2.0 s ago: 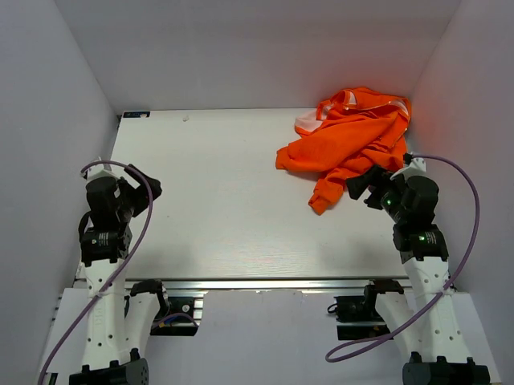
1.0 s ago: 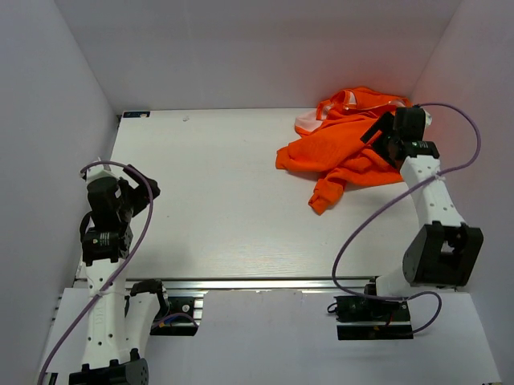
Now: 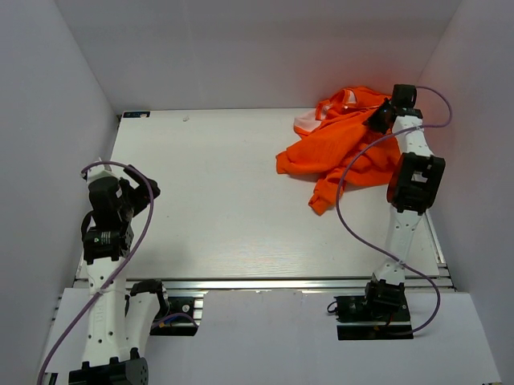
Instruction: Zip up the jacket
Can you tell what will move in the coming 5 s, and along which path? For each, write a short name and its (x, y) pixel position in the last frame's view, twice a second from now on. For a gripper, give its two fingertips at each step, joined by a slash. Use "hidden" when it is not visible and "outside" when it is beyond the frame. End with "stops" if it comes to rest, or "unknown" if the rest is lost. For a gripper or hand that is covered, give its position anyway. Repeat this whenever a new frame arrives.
orange zip jacket: (348, 146) (261, 132) (250, 226) (246, 266) (246, 266) (246, 266) (246, 266) (244, 256) (248, 251) (247, 252) (260, 210)
robot's left gripper: (131, 199)/(153, 182) (123, 194)/(147, 177) (127, 187)/(152, 171) (169, 215)/(190, 204) (197, 207)/(221, 204) (206, 208)/(227, 211) (219, 211)/(219, 211) (219, 173)/(219, 173) (216, 158)/(216, 158) (206, 164)/(206, 164) (197, 145)/(197, 145)
robot's right gripper: (365, 123)/(365, 123) (243, 145)/(244, 144) (312, 210)/(337, 208) (300, 230)/(323, 226) (292, 214)/(316, 215) (295, 225)/(318, 226) (300, 230)/(312, 231) (299, 186)/(299, 186) (279, 196)/(301, 196) (282, 231)/(301, 228) (293, 171)/(293, 171)

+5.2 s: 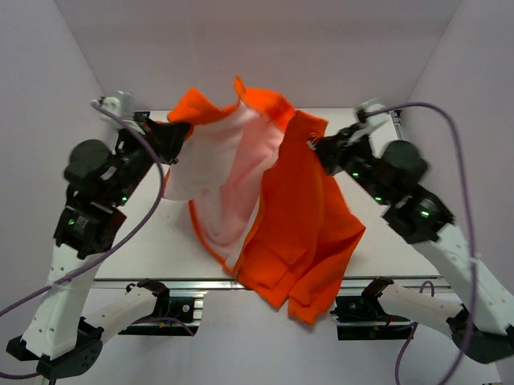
orange zip jacket: (263, 197) (266, 159) (263, 201) (273, 205) (272, 205) (269, 188) (267, 167) (269, 166) (269, 166) (268, 166) (266, 169)
robot's left gripper: (186, 122)/(186, 122) (139, 122)/(139, 122) (201, 110)/(201, 110) (183, 166)/(204, 153) (189, 195)/(209, 182) (203, 207)/(222, 196) (209, 183)/(227, 172) (179, 212)/(199, 196) (186, 212)/(202, 198) (187, 199)/(187, 199) (167, 183)/(167, 183)
robot's right gripper: (310, 139)/(310, 139) (389, 102)/(389, 102) (300, 97)/(300, 97) (275, 147)/(294, 148) (297, 229)/(318, 232) (304, 201)/(326, 209) (310, 166)/(331, 172) (285, 199)/(307, 191) (279, 198)/(300, 190) (279, 190)/(301, 183) (289, 194)/(312, 191)

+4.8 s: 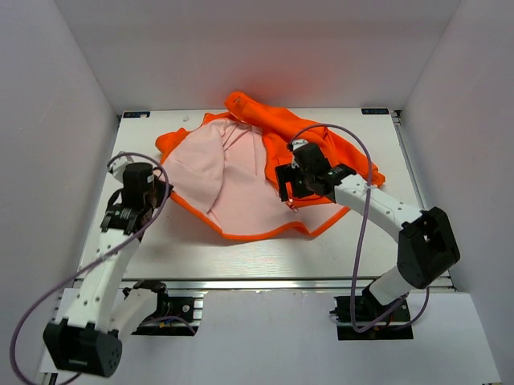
orange zip jacket: (265, 168) (268, 172) (271, 177) (271, 177) (268, 175) (239, 167) (235, 167) (234, 167) (234, 167) (234, 168) (236, 172)
robot's left gripper: (167, 185)/(167, 185) (252, 174)/(252, 174) (278, 240)/(301, 255) (243, 186)/(267, 184) (219, 169)/(236, 159) (172, 157)/(187, 144) (170, 164)/(187, 149) (196, 203)/(217, 193) (195, 209)/(216, 198) (190, 209)/(212, 198) (188, 209)/(210, 198)
robot's right gripper: (281, 194)/(303, 188) (323, 202)/(346, 208) (333, 200)/(357, 207) (317, 205)/(339, 209) (312, 194)/(333, 198) (317, 199)/(340, 202) (267, 194)/(286, 179) (249, 199)/(262, 183) (246, 192)/(253, 186) (267, 190)/(267, 190) (290, 235)/(302, 228)

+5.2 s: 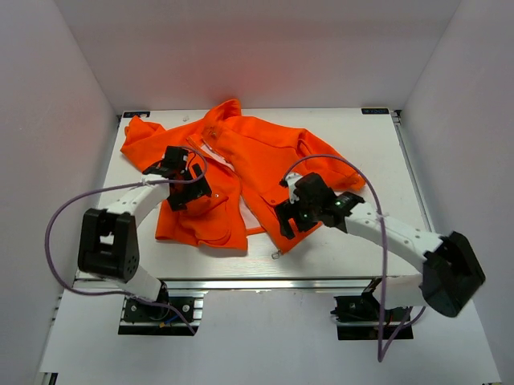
robot's left gripper: (187, 207)/(209, 196) (219, 223)/(241, 217) (224, 246)/(246, 241) (215, 236)/(239, 230) (216, 226)/(240, 221) (212, 226)/(237, 222) (230, 218)/(253, 216) (254, 217)/(269, 217) (268, 214)/(268, 214) stops
robot's right gripper: (281, 233)/(300, 221) (275, 232)/(294, 223) (273, 227)/(292, 221) (282, 244)/(301, 237) (278, 246)/(296, 237) (280, 240)/(288, 236) (275, 241)/(275, 241) (266, 228)/(266, 228) (264, 230)/(264, 230) (261, 233)/(266, 230) (262, 237)/(269, 233)

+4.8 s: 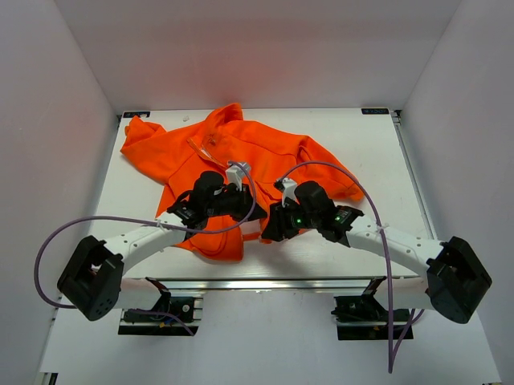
robot's left gripper: (267, 214)/(267, 214) (266, 212)/(266, 212) (266, 212)/(266, 212) (265, 214)/(265, 214) (265, 213)/(265, 213) (260, 210)/(264, 210) (231, 238)/(252, 236) (225, 254)/(245, 254) (227, 255)/(240, 256) (236, 255)/(237, 255) (248, 240)/(249, 240)
robot's right gripper: (261, 235)/(268, 232) (261, 238)/(267, 236) (260, 235)/(267, 232) (261, 231)/(262, 230) (260, 233)/(261, 232) (263, 234)/(263, 234) (277, 237)/(277, 237) (280, 242)/(280, 242) (282, 239)/(282, 239) (283, 238)/(283, 238) (281, 243)/(281, 243)

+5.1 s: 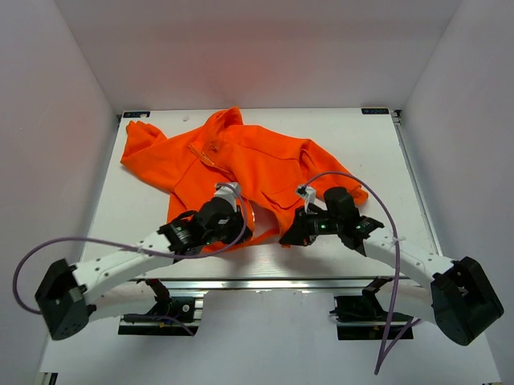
orange zip jacket: (239, 178) (236, 181) (233, 184) stops
robot's left gripper: (251, 233)/(251, 233) (252, 214)/(252, 214) (262, 209)/(263, 210) (261, 205)/(261, 205) (256, 200)/(257, 200) (256, 198)/(257, 199) (263, 202)/(263, 202) stops
robot's right gripper: (279, 241)/(279, 241) (268, 224)/(268, 224) (264, 214)/(264, 214) (267, 201)/(267, 201) (269, 200)/(269, 200) (272, 209)/(272, 209) (271, 211)/(271, 211) stops

